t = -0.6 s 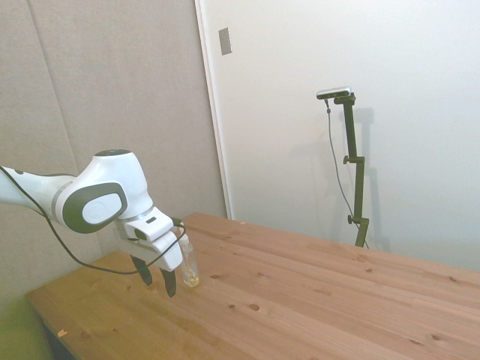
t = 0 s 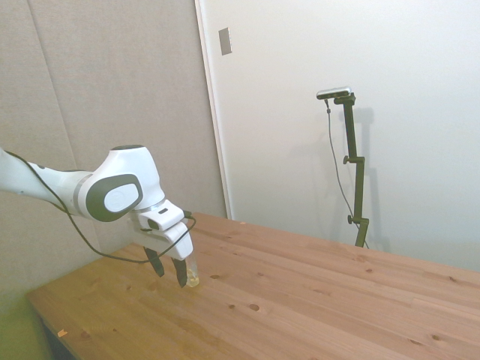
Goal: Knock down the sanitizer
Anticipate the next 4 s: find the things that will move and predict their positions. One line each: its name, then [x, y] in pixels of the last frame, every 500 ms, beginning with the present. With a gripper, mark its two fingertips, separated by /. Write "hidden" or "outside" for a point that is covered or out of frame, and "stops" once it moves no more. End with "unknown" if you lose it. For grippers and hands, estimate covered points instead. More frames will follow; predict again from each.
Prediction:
clear sanitizer spray bottle: [187, 259] [187, 259] [187, 259] [193, 260] [203, 260] [213, 261] [217, 261] stops
gripper: [183, 281]/[163, 272] [186, 266]/[167, 260] [181, 264]/[170, 261] [184, 259]/[180, 258] [211, 245]/[211, 245] [220, 239]/[220, 239] [197, 246]/[197, 246] [171, 259]/[171, 259] [159, 268]/[156, 267]

